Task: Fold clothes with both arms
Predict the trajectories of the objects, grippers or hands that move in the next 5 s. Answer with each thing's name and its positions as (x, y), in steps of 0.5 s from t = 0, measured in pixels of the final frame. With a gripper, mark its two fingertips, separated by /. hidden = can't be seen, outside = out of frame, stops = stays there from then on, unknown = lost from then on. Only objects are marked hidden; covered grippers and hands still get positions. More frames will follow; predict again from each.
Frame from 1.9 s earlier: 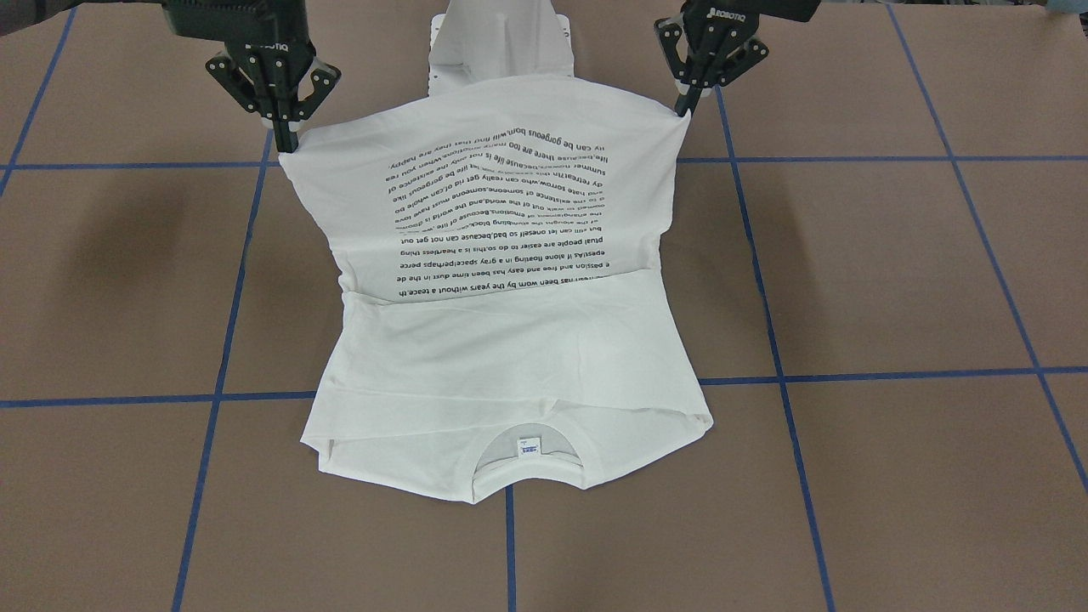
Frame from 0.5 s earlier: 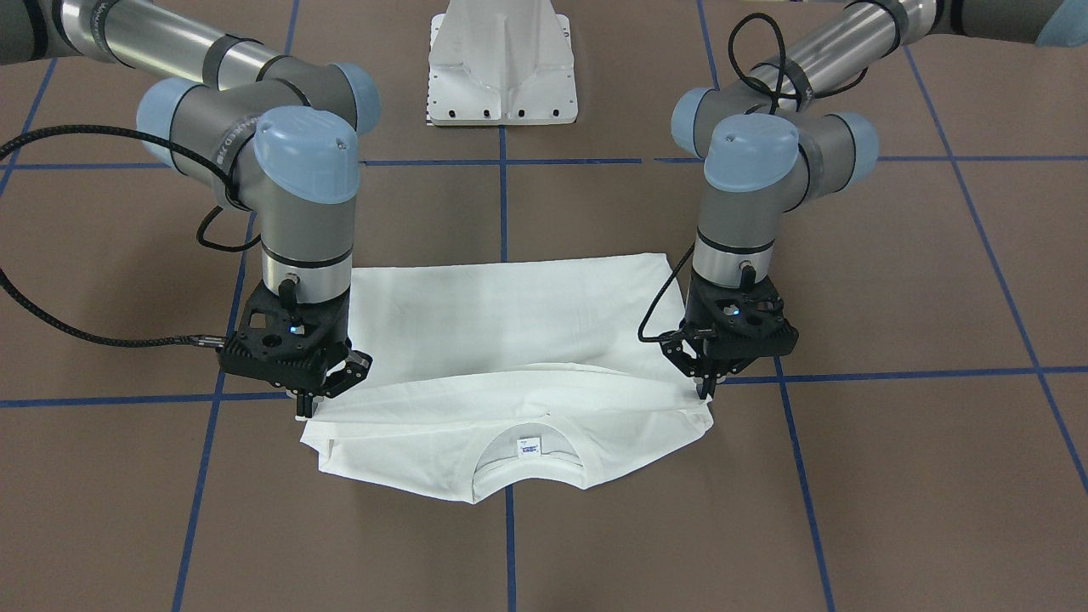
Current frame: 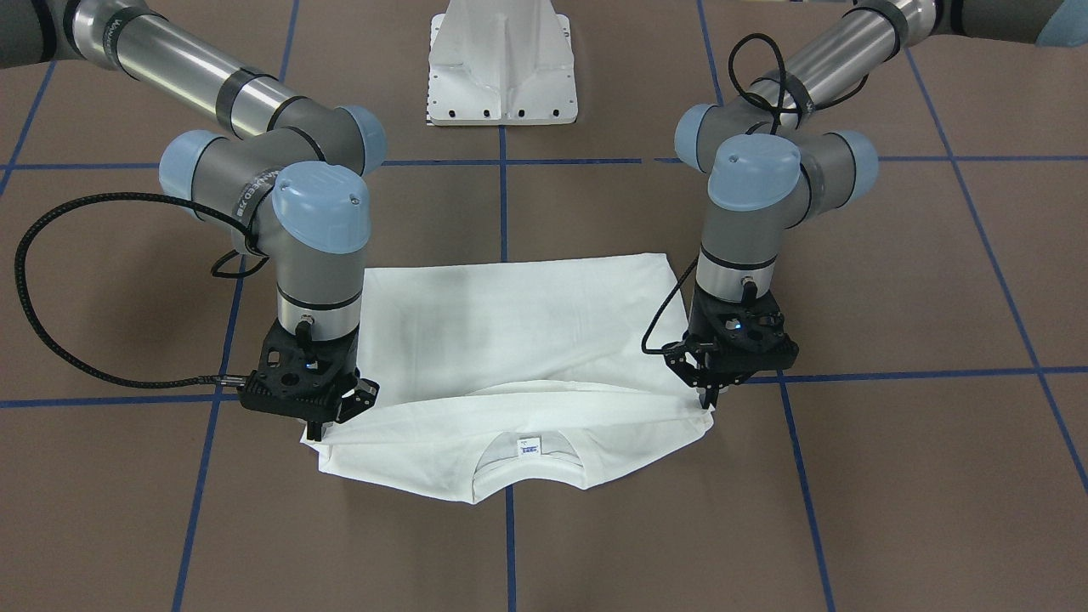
white T-shirt: (508, 371) (510, 372) (512, 374) (512, 374) (513, 374) (519, 373) (525, 371) (573, 385) (638, 409) (649, 422) (660, 434)
robot's left gripper: (707, 405)/(706, 405) (712, 405)/(693, 404) (731, 337)/(673, 324) (703, 288)/(652, 277) (689, 281)/(648, 274) (664, 274)/(647, 270) (658, 268)/(657, 268) (746, 324)/(745, 323) (835, 481)/(833, 481) (831, 537)/(816, 536) (848, 495)/(785, 484)
robot's right gripper: (317, 435)/(316, 435) (336, 435)/(314, 432) (343, 405)/(271, 406) (346, 395)/(267, 397) (348, 394)/(270, 395) (350, 394)/(272, 395) (355, 391)/(277, 393) (368, 385)/(291, 387) (389, 375)/(315, 377) (441, 359)/(370, 358) (520, 405)/(458, 399)

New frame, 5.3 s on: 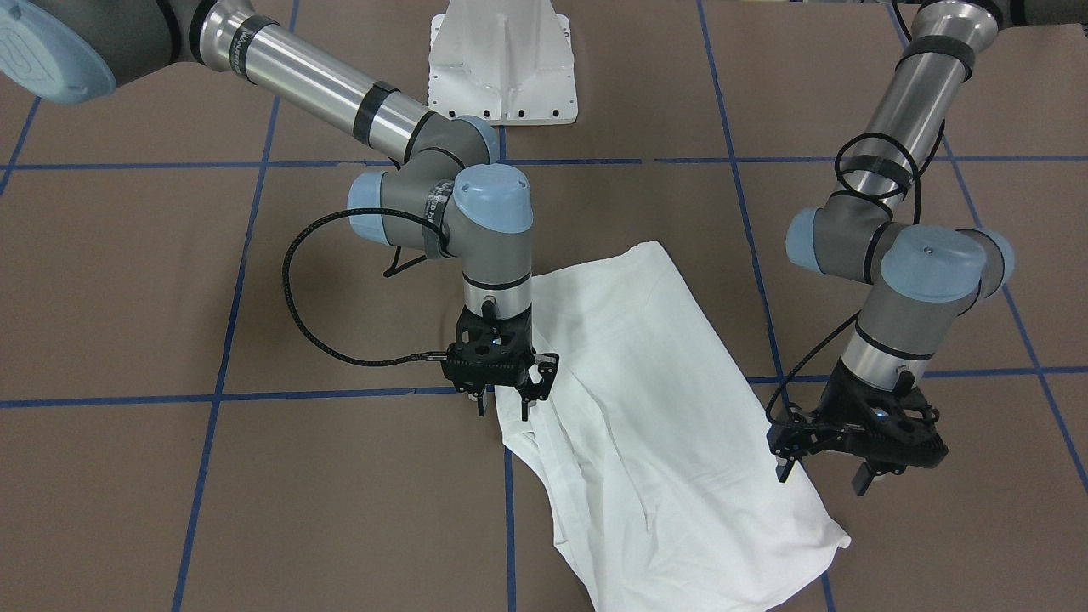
white T-shirt: (666, 442) (666, 442) (666, 442) (666, 442) (620, 425) (573, 408) (549, 399) (530, 392) stops
robot's right gripper: (525, 417)/(483, 413) (511, 423)/(481, 420) (520, 424)/(491, 421) (516, 424)/(500, 423) (514, 410)/(512, 410) (458, 335)/(456, 335) (419, 297)/(412, 297) (486, 307)/(433, 306) (518, 336)/(462, 333) (495, 350)/(464, 348) (478, 352)/(476, 352)

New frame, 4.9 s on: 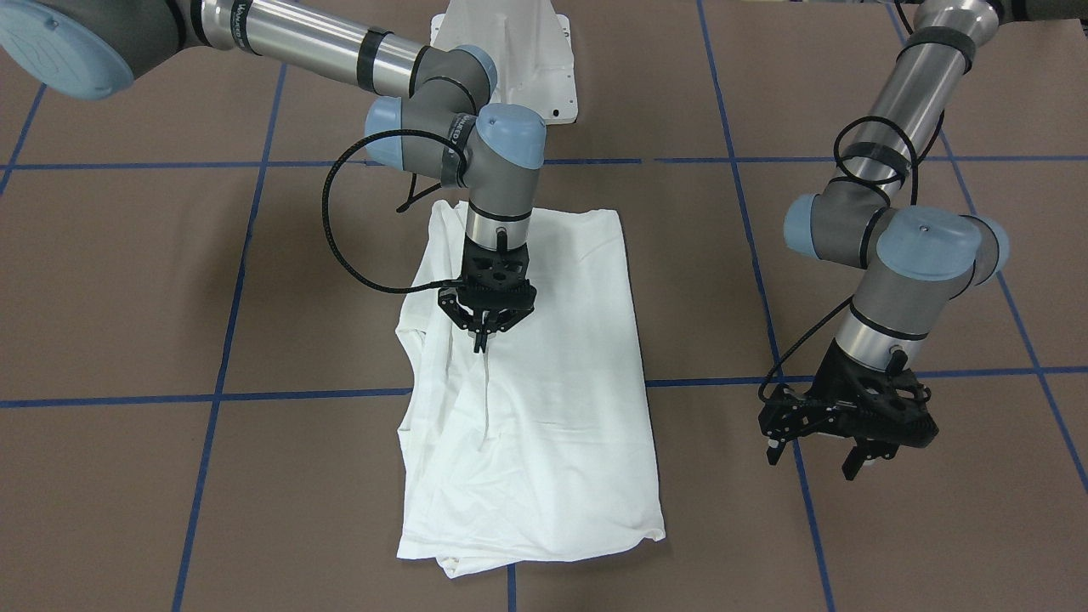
robot's left gripper: (843, 476)/(773, 461) (843, 476)/(773, 461) (842, 475)/(772, 461) (841, 475)/(771, 460) (840, 474)/(770, 459) (806, 442)/(740, 425) (739, 329)/(683, 312) (679, 252)/(630, 240) (640, 229)/(592, 219) (621, 218)/(573, 210) (612, 218)/(575, 213)
robot's right gripper: (481, 351)/(476, 351) (452, 366)/(452, 366) (411, 370)/(408, 370) (447, 355)/(397, 357) (483, 376)/(416, 377) (504, 367)/(436, 370) (453, 285)/(389, 290) (424, 234)/(365, 238) stops

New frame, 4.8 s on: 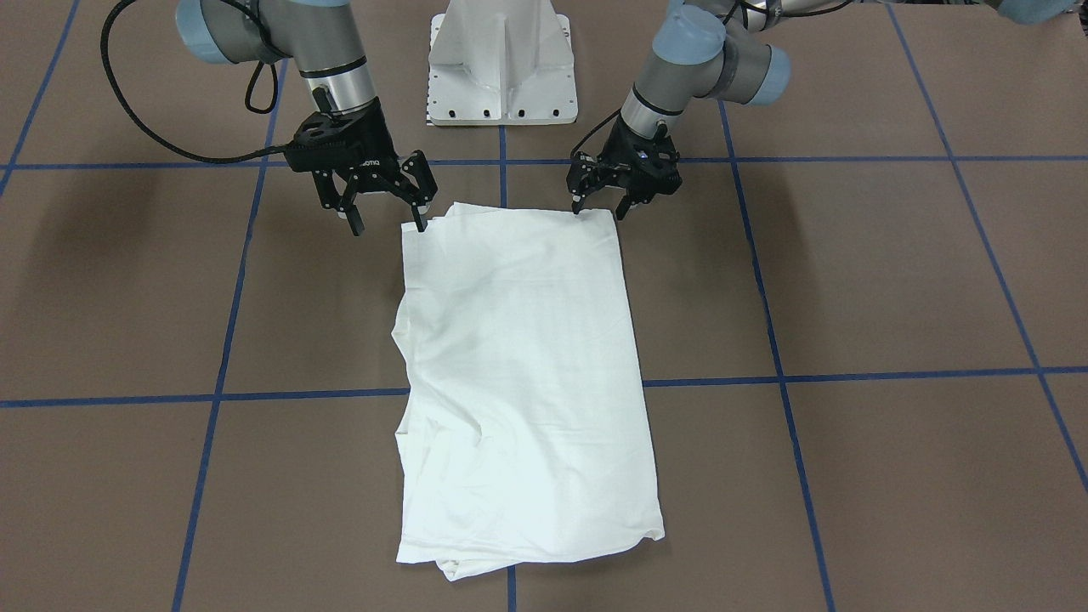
white T-shirt: (524, 389) (524, 389) (524, 389) (524, 389) (524, 389) (524, 389) (524, 389) (524, 387) (524, 385) (519, 355) (505, 259)
robot's left gripper: (618, 218)/(574, 211) (605, 219)/(578, 215) (590, 216)/(589, 216) (589, 214)/(587, 214) (587, 212)/(586, 212) (586, 212)/(585, 211) (586, 211)/(585, 210) (586, 210)/(585, 210) (585, 209)/(584, 209) (581, 187)/(580, 187) (589, 97)/(588, 96)
robot's right gripper: (421, 231)/(363, 235) (423, 231)/(364, 235) (427, 227)/(372, 228) (440, 216)/(395, 202) (456, 213)/(416, 193) (470, 224)/(432, 202) (476, 234)/(440, 212) (476, 233)/(444, 213) (461, 226)/(459, 225) (453, 196)/(452, 195) (433, 92)/(432, 92)

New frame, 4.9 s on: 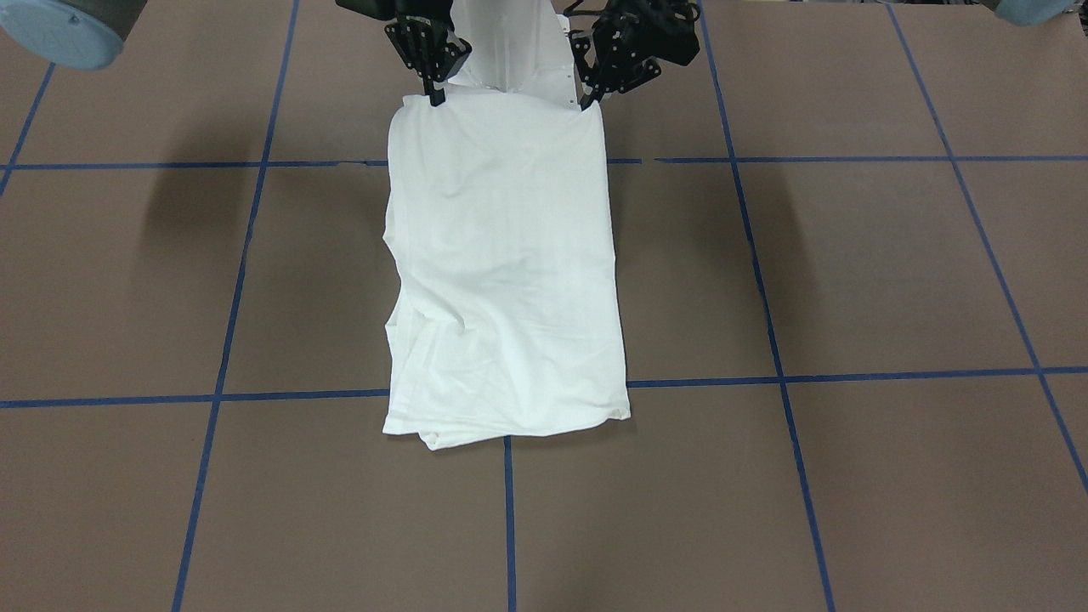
white T-shirt: (505, 267) (505, 225) (505, 254) (505, 291) (508, 305) (511, 317) (513, 328) stops
robot's left gripper: (585, 115)/(584, 115) (591, 78)/(589, 77) (589, 140)/(587, 140) (594, 229)/(593, 229) (602, 314)/(601, 314) (613, 345)/(611, 345) (629, 351)/(605, 351) (690, 359)/(627, 350) (700, 361)/(635, 351) stops
robot's right gripper: (438, 109)/(436, 108) (425, 78)/(423, 78) (443, 148)/(441, 147) (454, 246)/(452, 245) (462, 309)/(460, 309) (451, 339)/(449, 338) (471, 351)/(437, 339) (505, 345)/(445, 326) (497, 385)/(447, 364) (484, 392)/(445, 375) (475, 389)/(439, 373)

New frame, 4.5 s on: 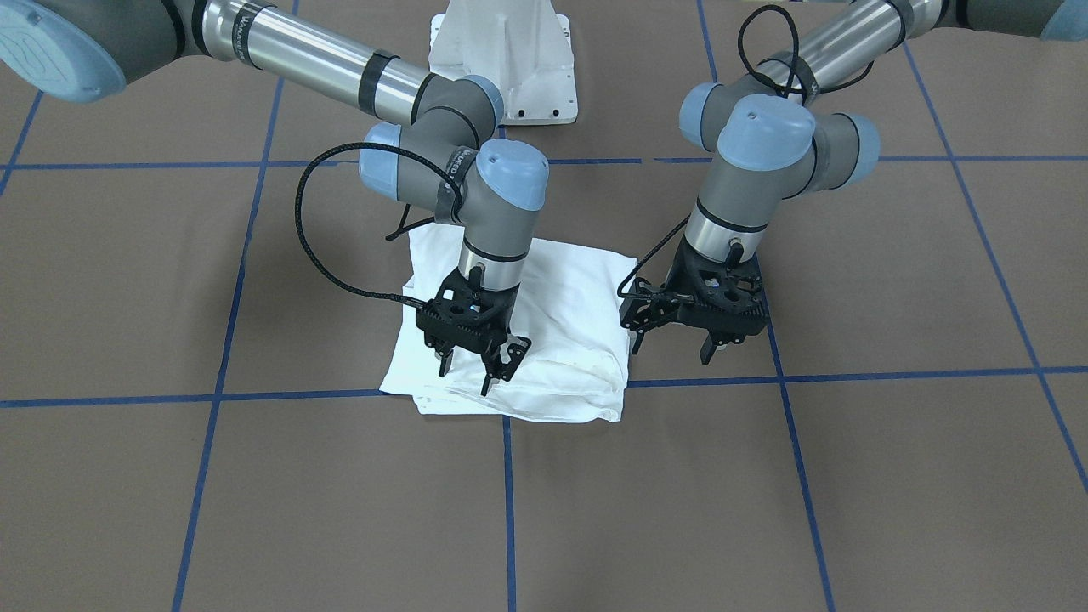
white T-shirt: (513, 328) (513, 328) (512, 328) (512, 328) (504, 334) (495, 341) (490, 345) stops
robot's left gripper: (700, 361)/(635, 351) (699, 361)/(635, 351) (699, 361)/(635, 351) (699, 361)/(635, 351) (699, 361)/(635, 351) (700, 361)/(635, 350) (736, 371)/(669, 354) (754, 377)/(687, 358) stops
robot's right gripper: (484, 392)/(445, 375) (475, 389)/(439, 373) (455, 383)/(449, 381) (433, 376)/(432, 376) (405, 390)/(403, 389) (458, 390)/(416, 375) (537, 337)/(473, 325) (540, 326)/(481, 316) (507, 365)/(447, 354) (473, 424)/(409, 414) (474, 446)/(404, 440)

